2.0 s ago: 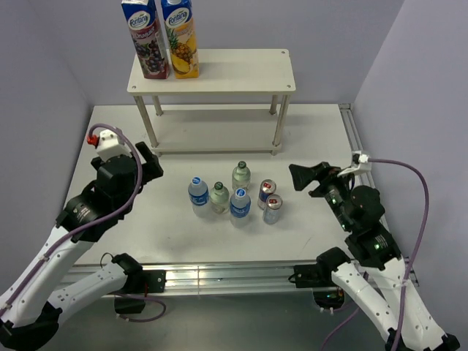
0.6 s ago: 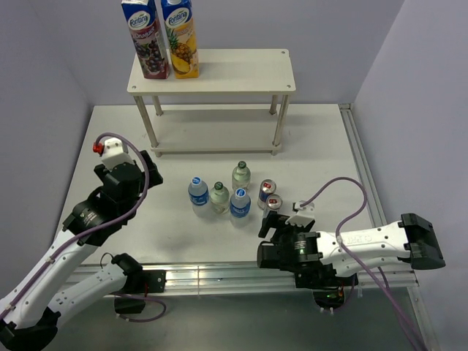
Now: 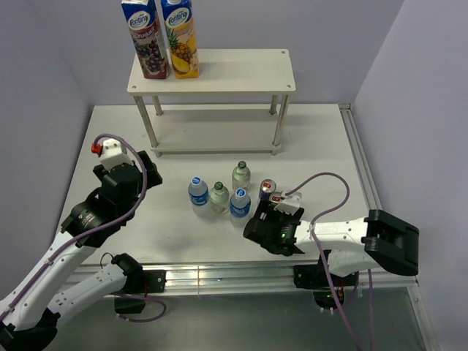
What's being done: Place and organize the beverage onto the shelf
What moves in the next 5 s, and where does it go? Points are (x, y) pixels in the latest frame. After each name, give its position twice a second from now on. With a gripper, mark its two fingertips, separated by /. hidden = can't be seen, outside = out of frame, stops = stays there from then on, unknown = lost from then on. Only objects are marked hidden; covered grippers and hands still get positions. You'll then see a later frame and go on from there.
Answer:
silver energy drink can: (274, 207) (276, 205) (264, 184) (280, 73) hidden (269, 50) stops
robot's right gripper: (263, 205)/(286, 211) (267, 205)/(282, 210) (248, 178)/(267, 182) (267, 71)/(289, 76) (261, 52)/(280, 54) (261, 56)/(279, 59) (257, 57)/(284, 63) (259, 78)/(287, 83) (257, 144)/(286, 148) (257, 190)/(281, 193) (254, 190)/(275, 193)

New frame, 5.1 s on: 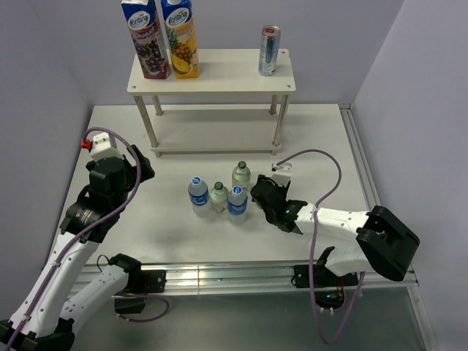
robot's left gripper: (122, 170)/(147, 160) (121, 170)/(146, 160) (120, 170)/(145, 160) (120, 170)/(145, 160) (119, 170)/(144, 160) (118, 170)/(144, 160) (117, 170)/(142, 160) (125, 168)/(151, 160) (164, 186)/(190, 185) (179, 210)/(204, 210) (181, 201)/(206, 200)
robot's right gripper: (258, 188)/(272, 191) (248, 150)/(265, 152) (242, 45)/(263, 50) (240, 55)/(258, 57) (236, 49)/(265, 53) (235, 52)/(263, 56) (233, 68)/(261, 71) (236, 110)/(267, 112) (259, 180)/(288, 181) (269, 188)/(296, 190) (270, 192)/(297, 194)

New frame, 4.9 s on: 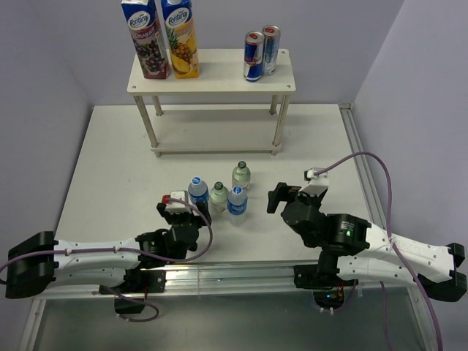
blue-label water bottle: (199, 196) (193, 191) (184, 174) hidden hidden hidden (165, 119) (169, 121) stops
robot's left gripper: (181, 202)/(205, 202) (181, 187)/(203, 184) (178, 172)/(193, 170) (168, 135)/(183, 132) (162, 131)/(177, 128) (159, 126)/(174, 123) (158, 118)/(172, 112) (161, 117)/(175, 112) (156, 118)/(179, 109) (159, 126)/(184, 118) (201, 199)/(231, 201)

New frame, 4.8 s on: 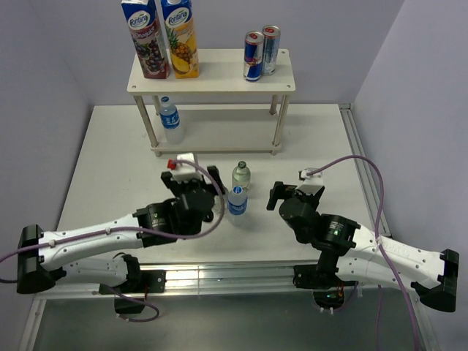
blue-label water bottle: (237, 205) (237, 205) (237, 205) (236, 200) (234, 188) hidden hidden hidden hidden hidden (193, 119)
robot's left gripper: (187, 173)/(216, 169) (215, 222)/(242, 232) (225, 203)/(249, 211) (235, 195)/(247, 198) (232, 193)/(248, 199) (184, 139)/(202, 139) (186, 140)/(201, 141) (186, 120)/(202, 120) (186, 120)/(200, 118) (184, 118)/(201, 116) (179, 112)/(204, 109)

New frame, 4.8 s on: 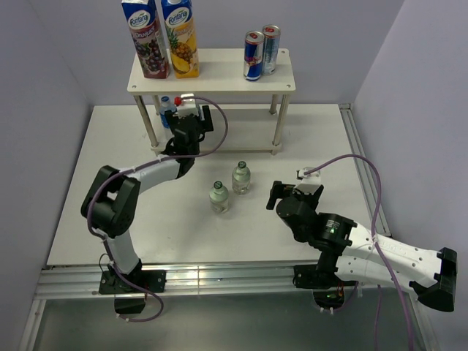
green-capped glass bottle: (241, 178) (241, 178) (241, 178) (241, 178) (241, 178) (241, 178) (241, 178) hidden hidden (260, 121) (261, 122)
green-capped glass bottle: (219, 197) (219, 197) (219, 197) (219, 197) (215, 194) (205, 188) (200, 185) (199, 185) (199, 184) (201, 182) (203, 182)
robot's left gripper: (180, 116)/(205, 114) (181, 124)/(209, 121) (193, 197)/(219, 201) (208, 208)/(232, 214) (205, 193)/(222, 194) (197, 190)/(214, 189) (195, 191)/(212, 190) (196, 190)/(212, 189) (196, 190)/(212, 188) (198, 189)/(214, 187) (201, 189)/(217, 187)
robot's right gripper: (272, 190)/(299, 192) (272, 190)/(299, 192) (261, 196)/(287, 196) (247, 202)/(272, 201) (243, 194)/(267, 193) (230, 187)/(253, 186) (229, 180)/(251, 180) (236, 175)/(254, 175) (241, 133)/(259, 136) (252, 127)/(269, 131) (249, 123)/(271, 129)

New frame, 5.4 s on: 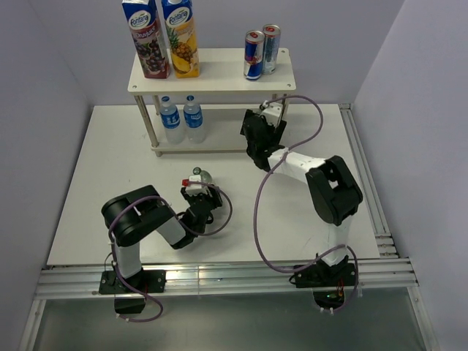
green-capped glass bottle: (205, 184) (207, 183) (222, 159) (230, 131) (232, 122) (238, 122) stops
robot's left gripper: (201, 189)/(218, 188) (202, 189)/(219, 189) (216, 170)/(234, 172) (220, 136)/(237, 136) (225, 132)/(241, 132) (232, 131)/(248, 133) (233, 133)/(255, 137) (222, 147)/(247, 150) (211, 181)/(240, 183) (127, 144)/(158, 136) (124, 144)/(157, 139)
robot's right gripper: (252, 123)/(274, 130) (257, 156)/(282, 164) (278, 189)/(303, 197) (279, 192)/(304, 199) (280, 192)/(304, 199) (279, 192)/(304, 199) (278, 193)/(303, 199) (277, 193)/(302, 199) (269, 177)/(295, 180) (273, 165)/(301, 166) (275, 166)/(304, 169)

